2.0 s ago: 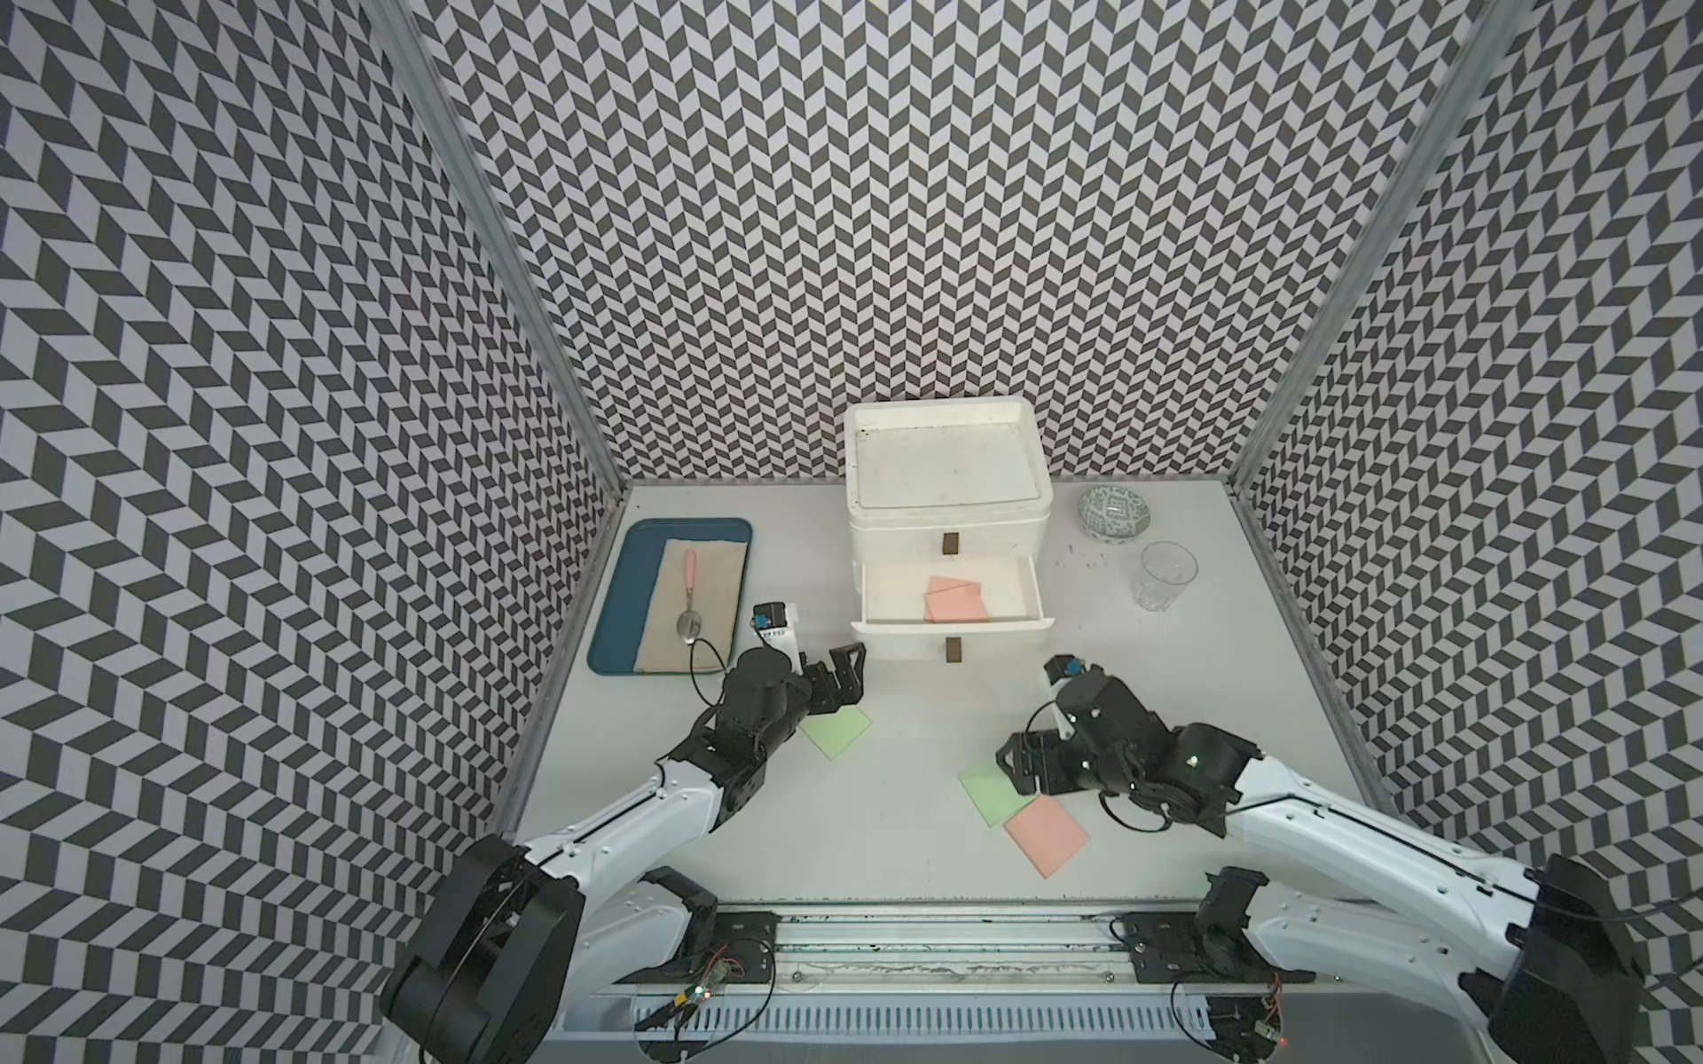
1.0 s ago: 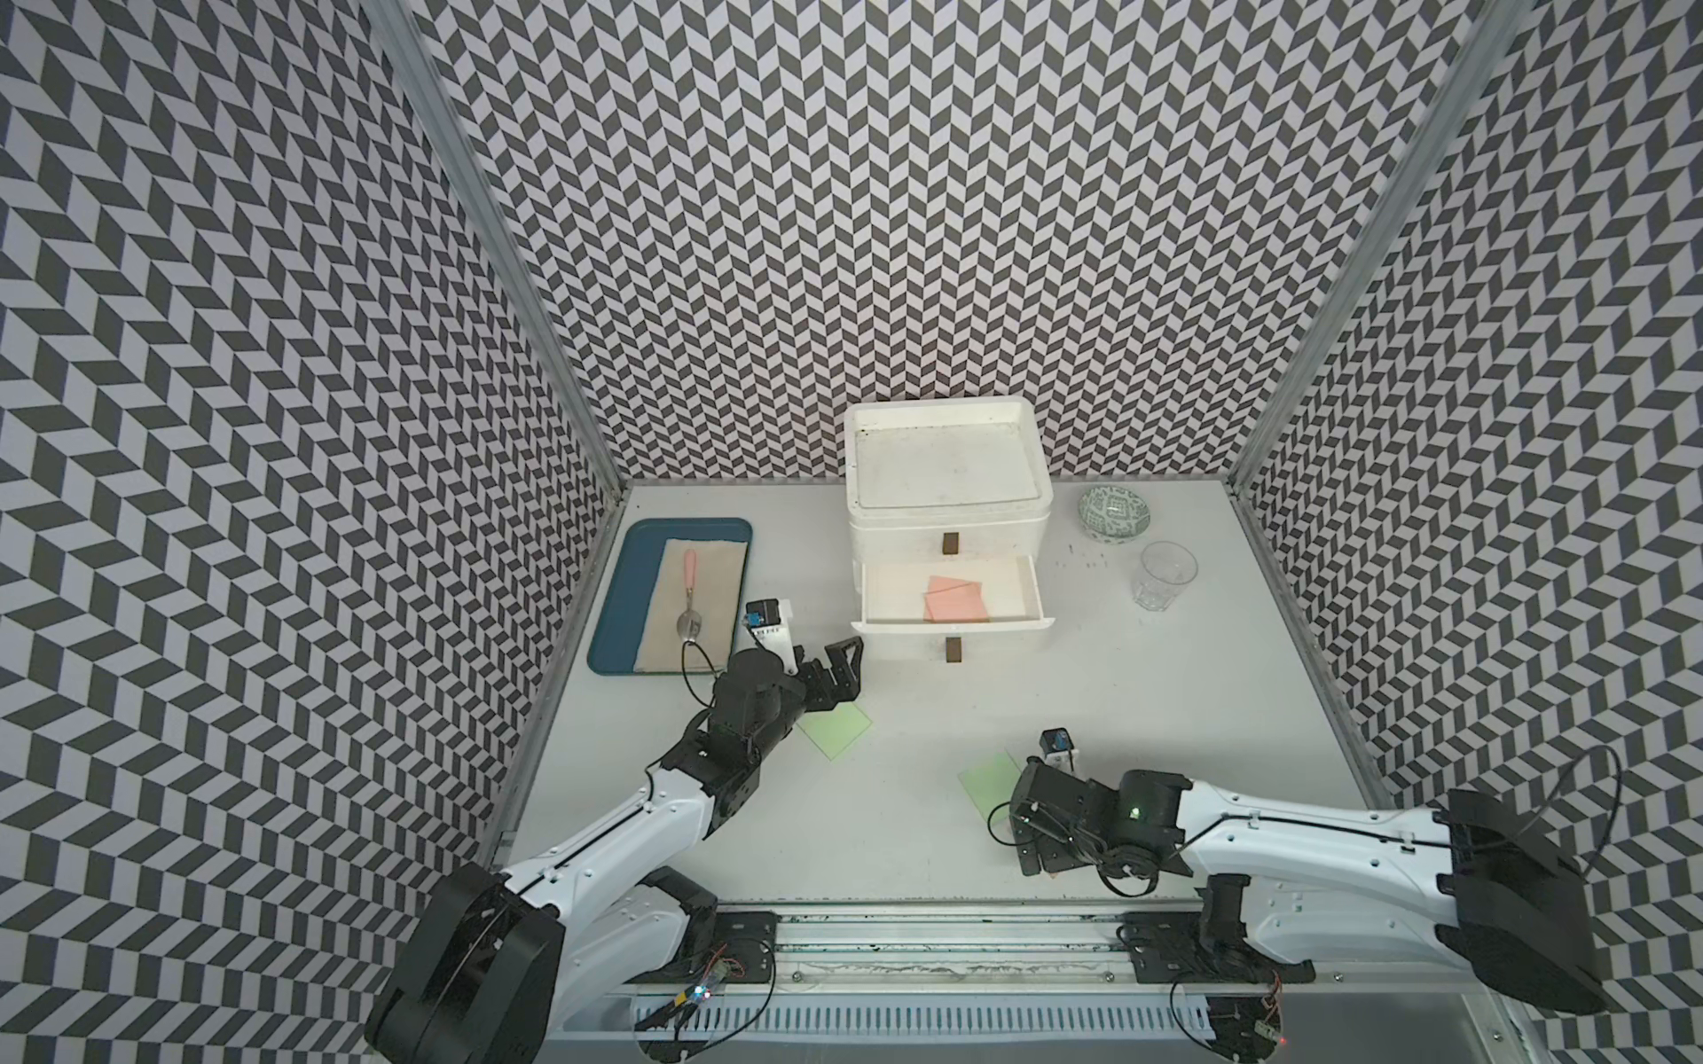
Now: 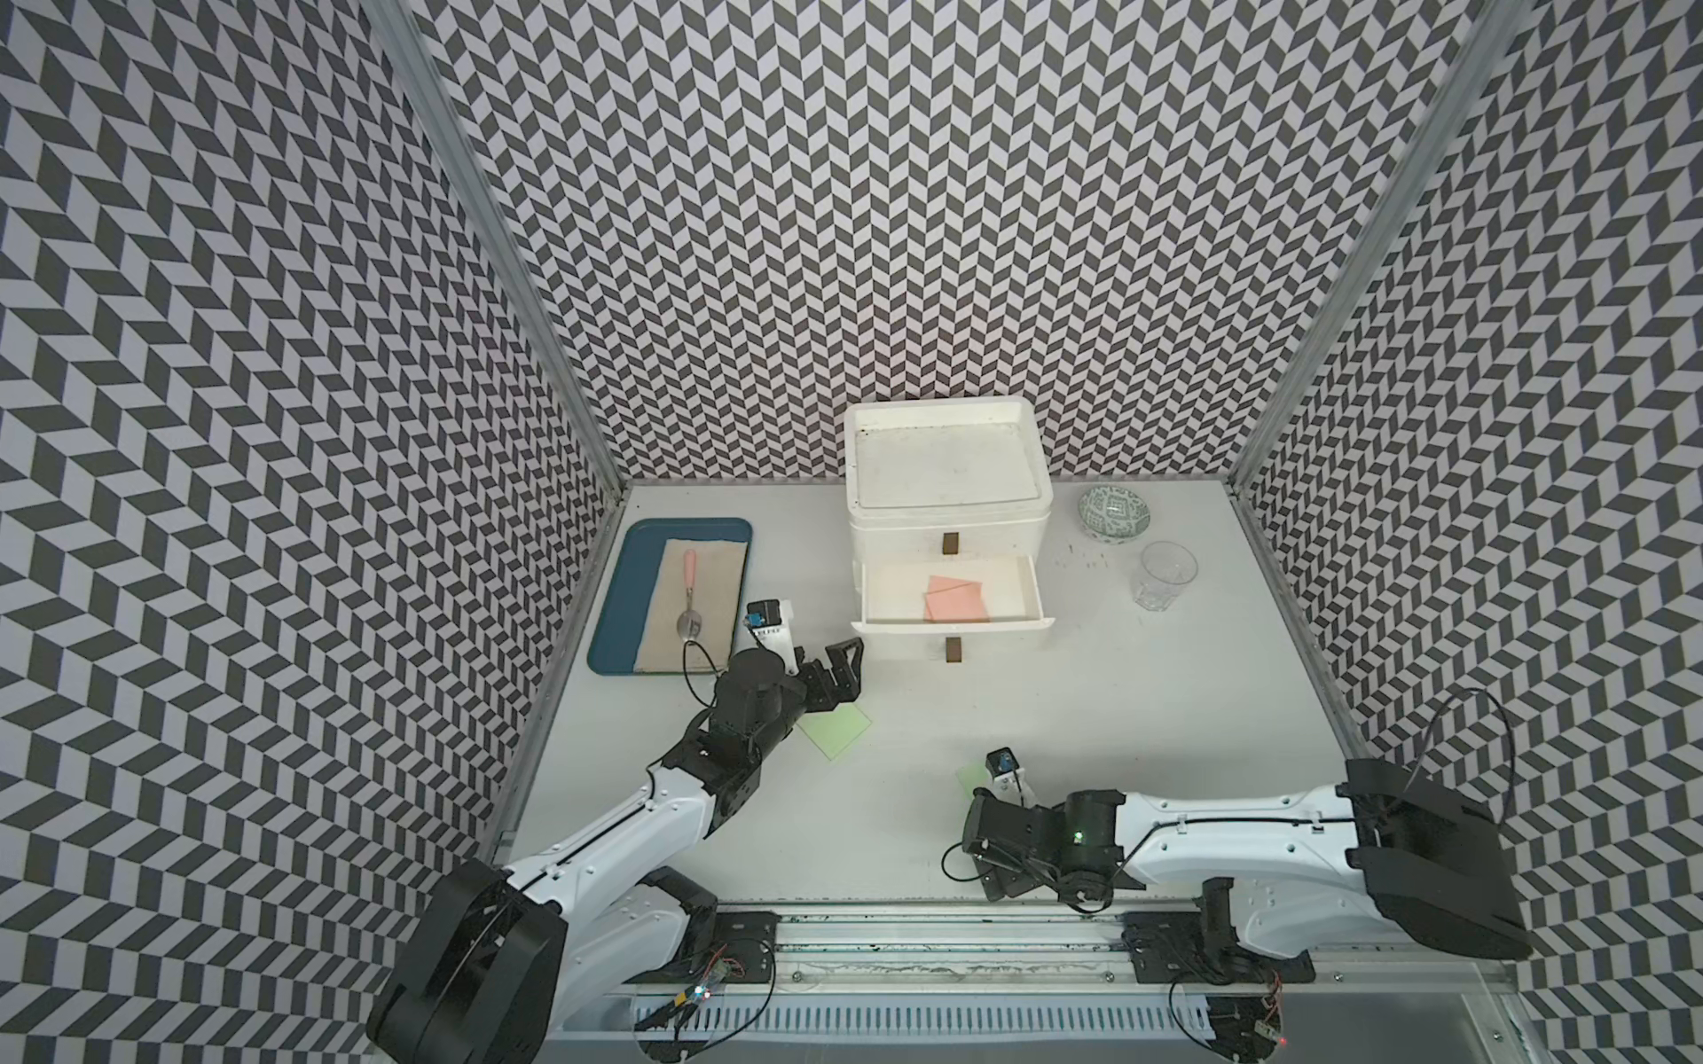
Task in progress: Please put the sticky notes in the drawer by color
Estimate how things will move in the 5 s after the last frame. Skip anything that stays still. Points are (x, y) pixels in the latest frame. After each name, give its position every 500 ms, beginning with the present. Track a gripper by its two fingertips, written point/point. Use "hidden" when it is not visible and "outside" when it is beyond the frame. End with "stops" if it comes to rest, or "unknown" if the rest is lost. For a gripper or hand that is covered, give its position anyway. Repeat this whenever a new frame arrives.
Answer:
pink sticky note: hidden hidden (979, 657) (969, 650) (971, 647) (939, 608) (928, 585) (931, 589) (930, 595) stops
robot's left gripper: (804, 650)/(859, 642) (814, 649)/(868, 644) (873, 640)/(911, 653) (943, 649)/(959, 653) (957, 642)/(959, 643) (904, 577)/(906, 577) (906, 575)/(909, 575) (911, 572)/(915, 572) (891, 550)/(915, 550) (848, 482)/(877, 480) (848, 488)/(878, 485)
robot's right gripper: (983, 865)/(1045, 840) (976, 860)/(1020, 840) (952, 697)/(996, 686) (940, 676)/(980, 656) (946, 674)/(989, 652) (988, 642)/(1047, 627) (1013, 643)/(1078, 635) (1024, 639)/(1089, 634) (972, 653)/(1030, 637) (940, 648)/(974, 640) (941, 665)/(976, 659)

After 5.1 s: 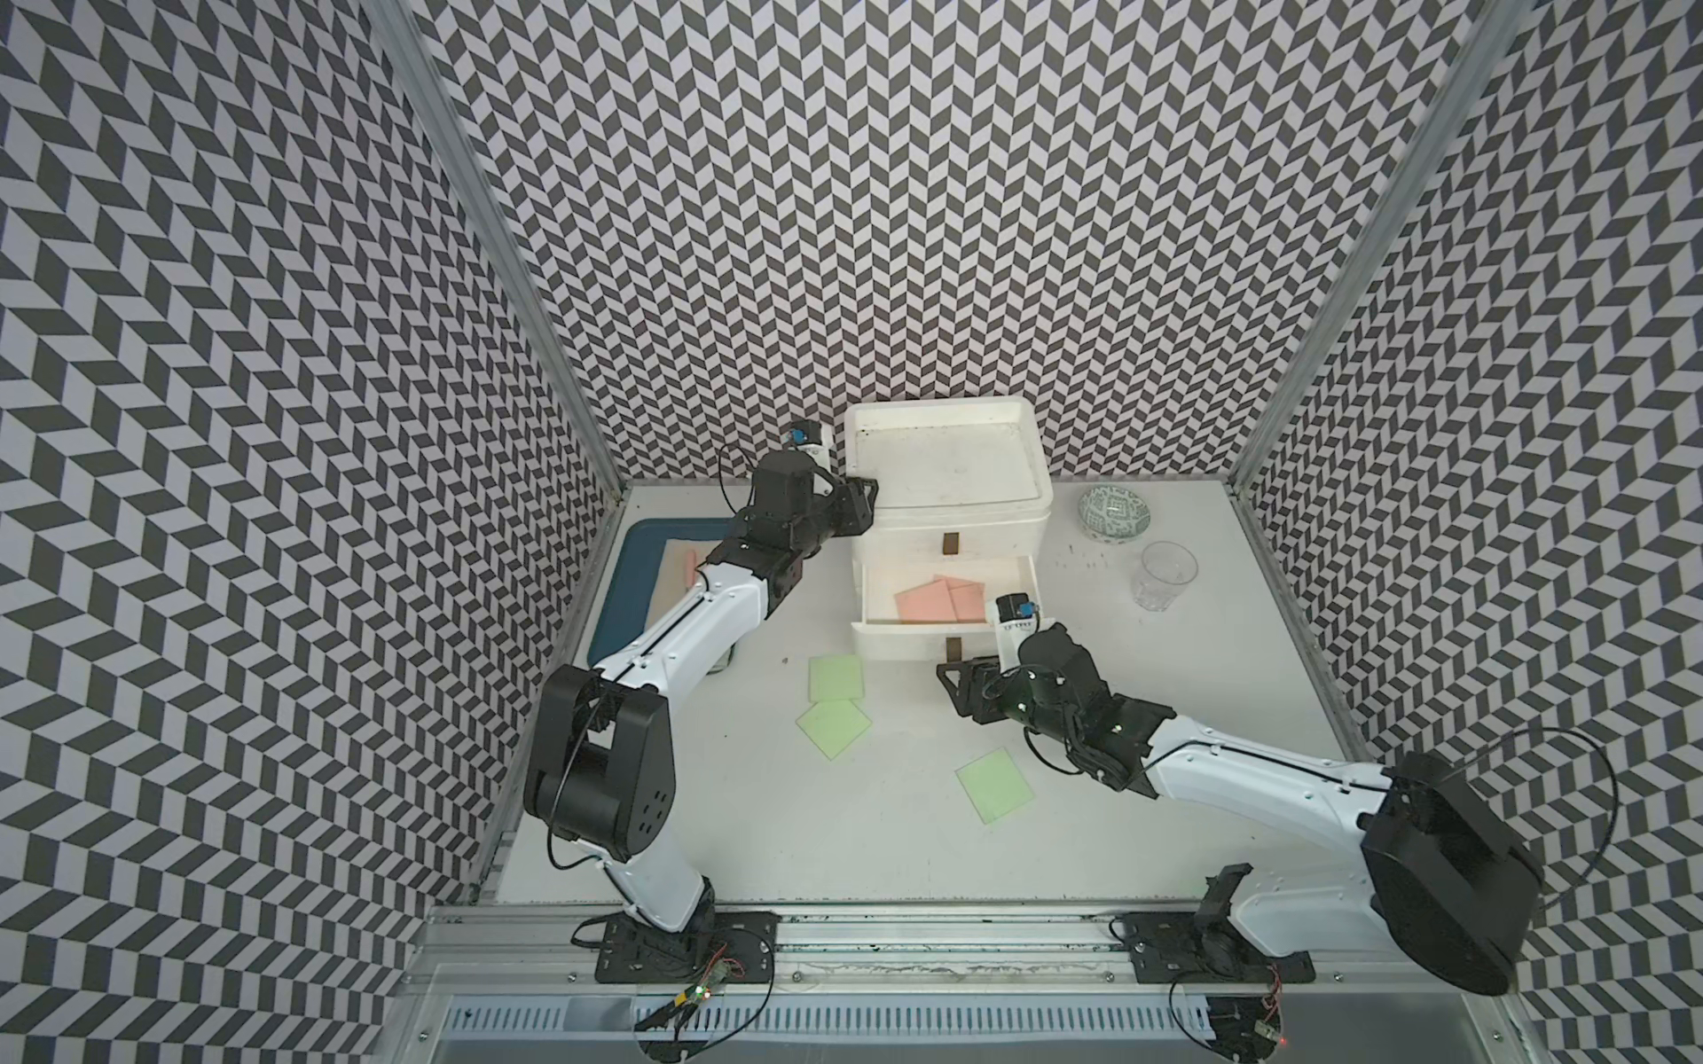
white drawer with brown handle: (950, 596) (949, 587) (948, 578) (947, 567) (947, 556) (947, 553) (947, 553) (947, 553) (947, 553) (947, 553) hidden
robot's left gripper: (849, 488)/(877, 485) (849, 489)/(877, 486) (850, 490)/(877, 487) (850, 490)/(877, 487) (850, 493)/(877, 490) (850, 508)/(878, 506) (818, 526)/(848, 523) stops
robot's right gripper: (939, 668)/(974, 663) (935, 657)/(960, 655) (940, 627)/(965, 627) (923, 608)/(948, 609) (922, 588)/(948, 590) (919, 579)/(946, 582) (923, 562)/(956, 564) (937, 548)/(954, 559) (937, 542)/(949, 551) (943, 548)/(945, 549) (945, 605)/(948, 606)

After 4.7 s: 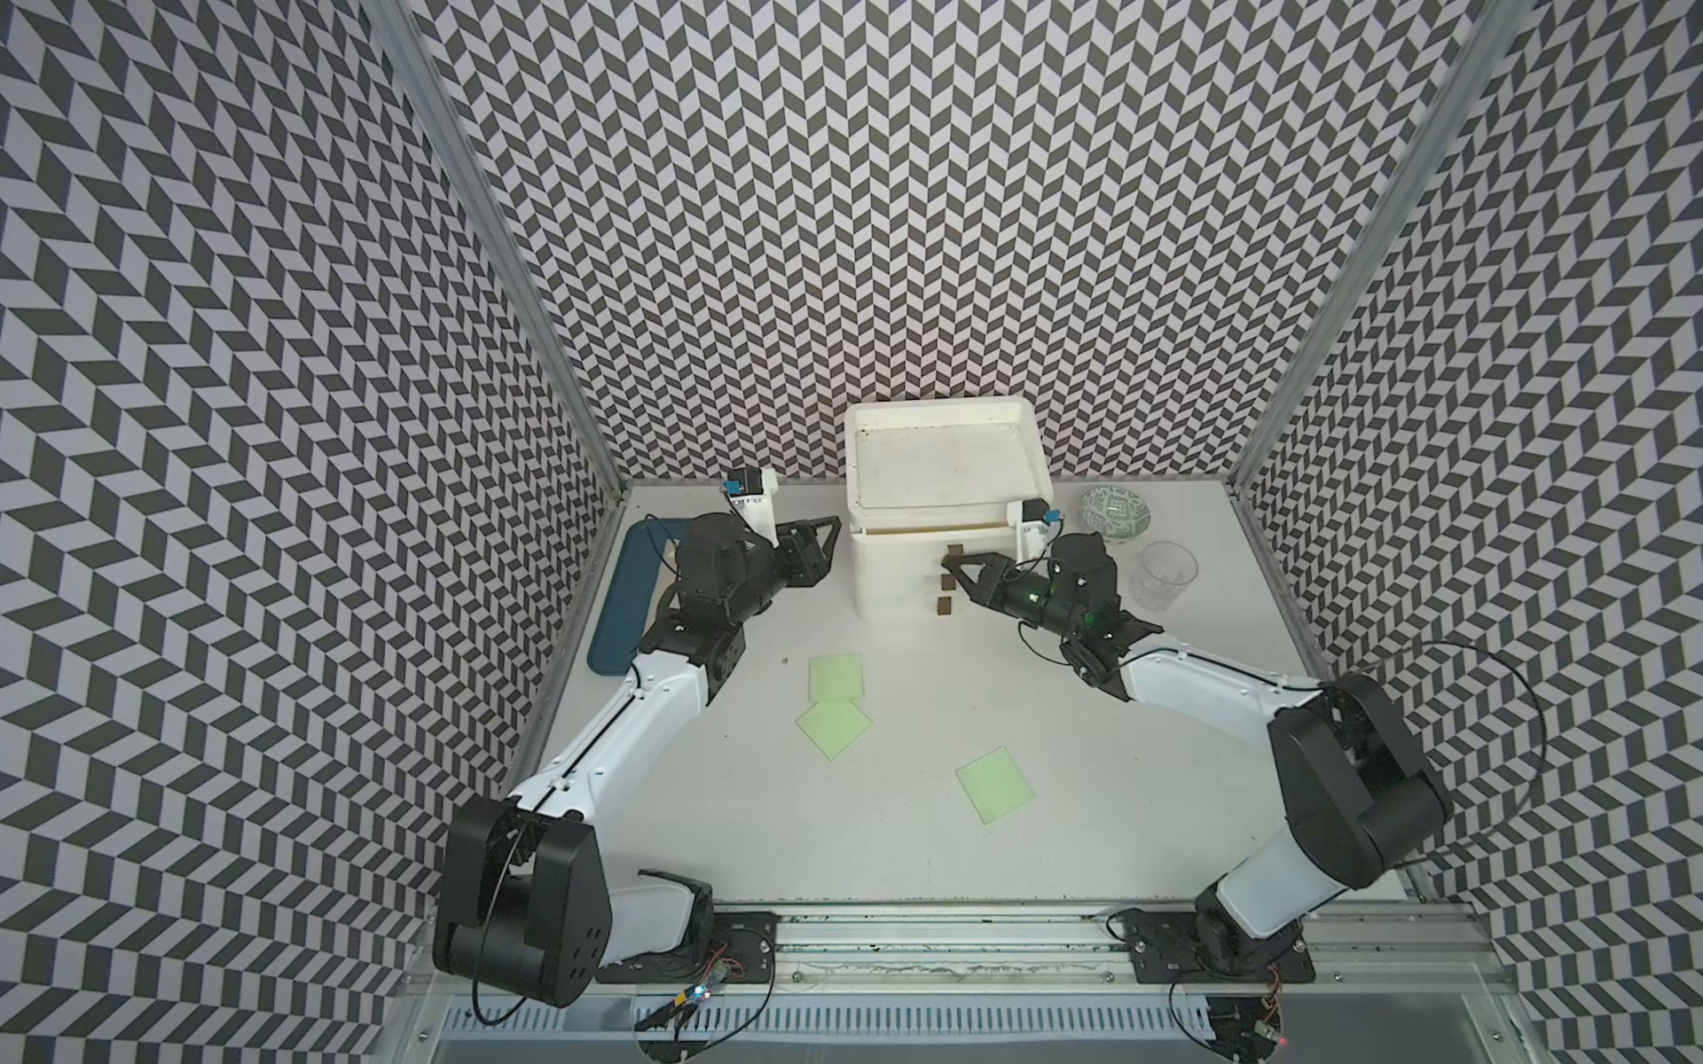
green sticky note: (995, 785) (995, 785) (995, 785) (992, 784) (985, 783) (977, 782) (940, 702) (945, 571) (962, 523) (955, 572) (958, 573)
white drawer with brown handle: (950, 532) (953, 569) stops
robot's left gripper: (808, 523)/(837, 520) (812, 525)/(840, 522) (812, 527)/(840, 523) (808, 592)/(834, 585) (810, 611)/(836, 606) (808, 608)/(835, 605) (808, 609)/(835, 606) (808, 614)/(836, 610) (806, 614)/(834, 610) (780, 627)/(817, 616) (787, 654)/(826, 636)
robot's right gripper: (946, 562)/(948, 563) (946, 635)/(949, 635) (941, 654)/(967, 655) (960, 793)/(1014, 771) (970, 800)/(1029, 773) (965, 806)/(1008, 782) (941, 763)/(981, 742) (947, 556)/(991, 551) (940, 534)/(990, 530) (954, 549)/(1011, 543) (962, 595)/(1014, 581)

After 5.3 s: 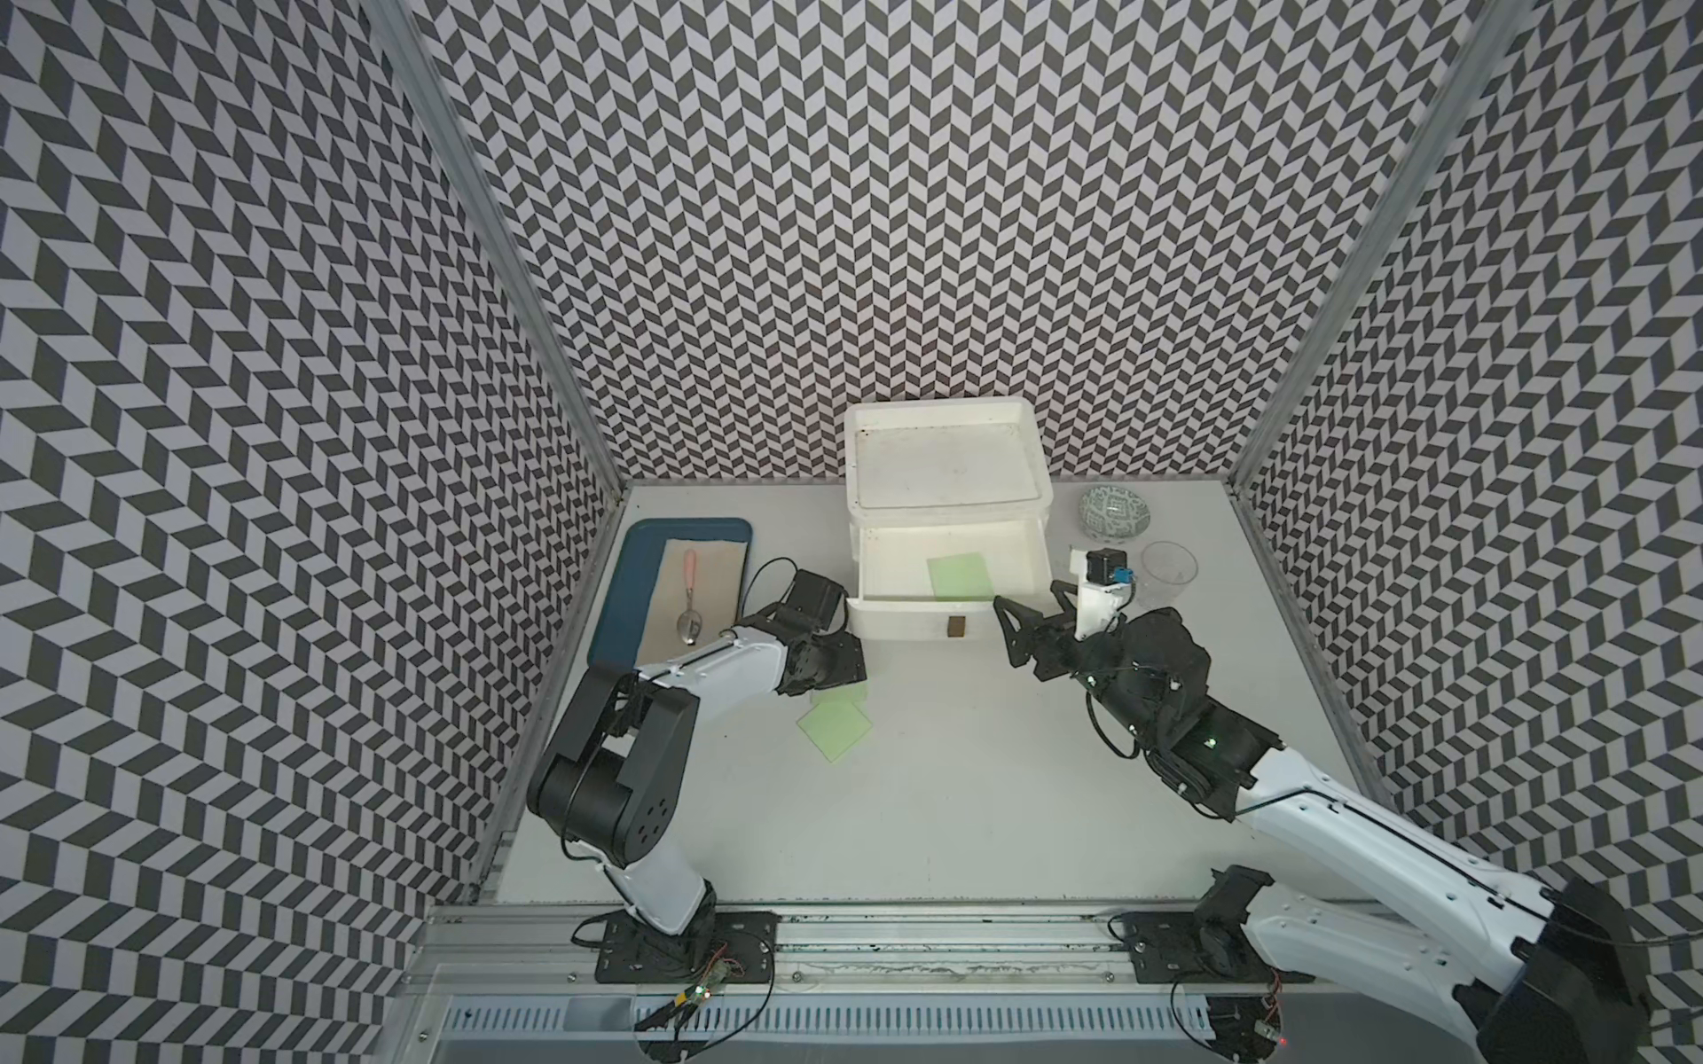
robot's left gripper: (819, 674)/(861, 665) (805, 679)/(858, 675) (811, 682)/(849, 677) (816, 680)/(817, 680) (793, 669)/(803, 666) (800, 683)/(822, 674) (812, 691)/(835, 682) stops
robot's right gripper: (996, 600)/(1050, 586) (999, 594)/(1055, 581) (1000, 594)/(1056, 581) (1001, 595)/(1056, 583) (947, 634)/(994, 609) (873, 754)/(915, 723) (874, 741)/(909, 736) (846, 701)/(872, 710) (850, 690)/(869, 705) (856, 688)/(868, 699) (865, 690)/(871, 696)

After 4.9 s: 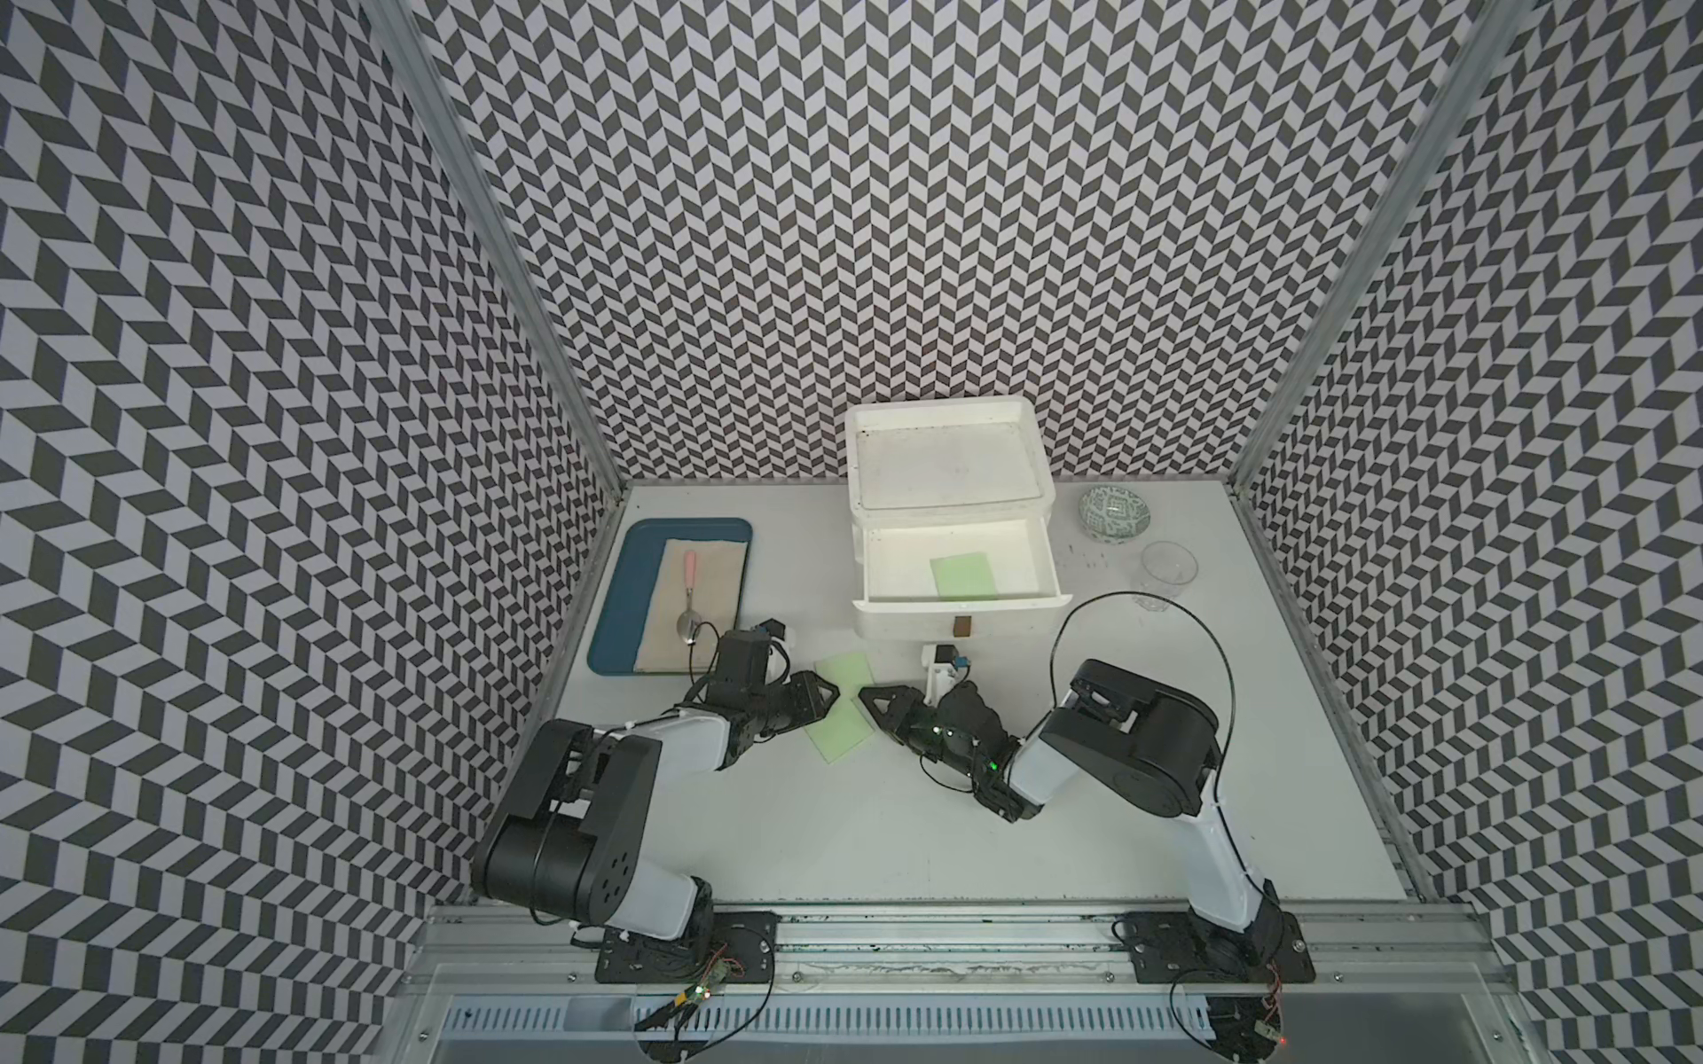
green sticky note: (846, 678) (846, 676) (846, 673) (836, 675) (822, 680) (803, 681) (825, 645) (887, 573) (918, 543) (911, 561) (905, 579)
robot's left gripper: (823, 699)/(839, 693) (817, 697)/(838, 689) (821, 677)/(841, 669) (817, 678)/(835, 671) (814, 685)/(829, 678) (815, 681)/(817, 681) (758, 612)/(760, 611) (843, 510)/(844, 510) (923, 530)/(926, 530) (868, 544)/(900, 538) (757, 636)/(784, 616)
robot's right gripper: (863, 691)/(867, 695) (873, 676)/(882, 681) (865, 661)/(875, 664) (847, 668)/(857, 671) (838, 680)/(847, 682) (834, 697)/(844, 699) (870, 717)/(882, 718) (902, 747)/(913, 746) (904, 745)/(916, 743) (879, 751)/(903, 741) (813, 768)/(858, 724)

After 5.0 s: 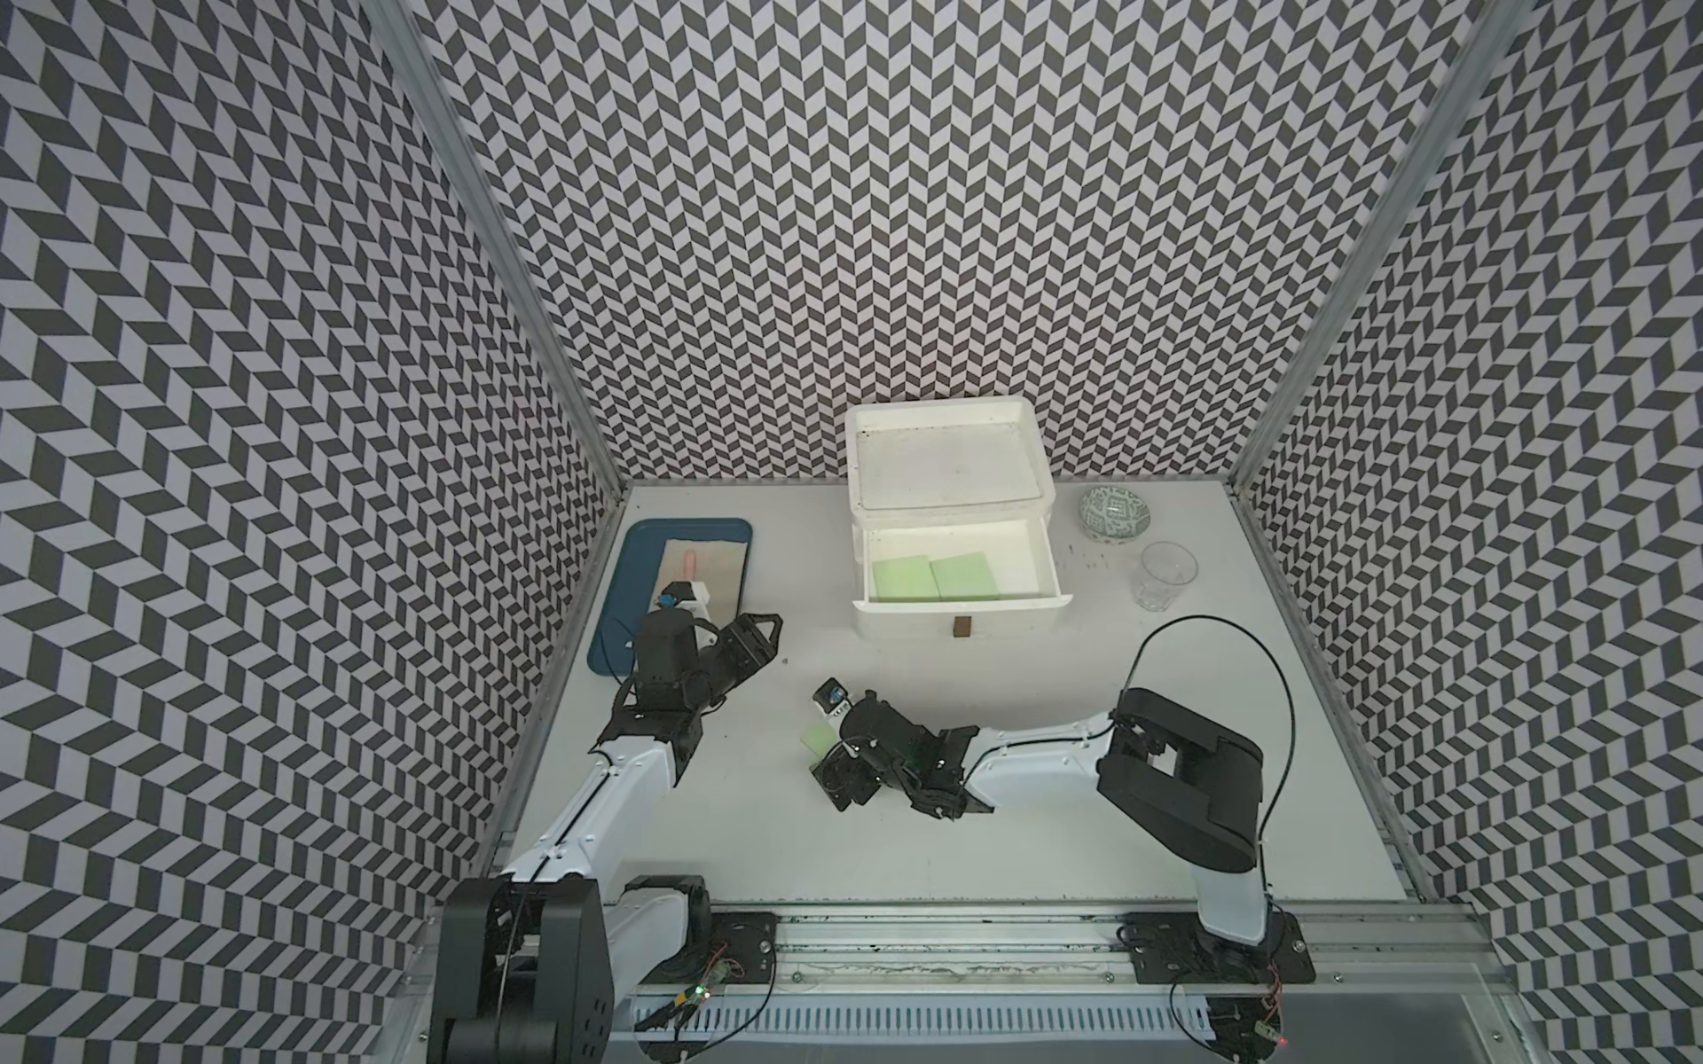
green sticky note: (835, 739) (833, 738) hidden (814, 747) (811, 756) (807, 778) (816, 751) (829, 705) (957, 511) (963, 522) (956, 571)
robot's left gripper: (754, 639)/(780, 619) (747, 648)/(771, 628) (751, 674)/(777, 656) (751, 676)/(778, 660) (753, 675)/(779, 660) (754, 674)/(780, 660) (754, 674)/(780, 660) (754, 672)/(780, 658) (756, 672)/(782, 659) (756, 672)/(782, 659) (749, 616)/(775, 602)
robot's right gripper: (814, 767)/(859, 722) (816, 764)/(864, 715) (823, 748)/(870, 703) (808, 771)/(853, 720) (807, 786)/(849, 731) (805, 801)/(844, 742) (809, 795)/(836, 754) (829, 740)/(859, 703) (943, 516)/(988, 506) (942, 535)/(991, 529) (950, 557)/(1009, 548)

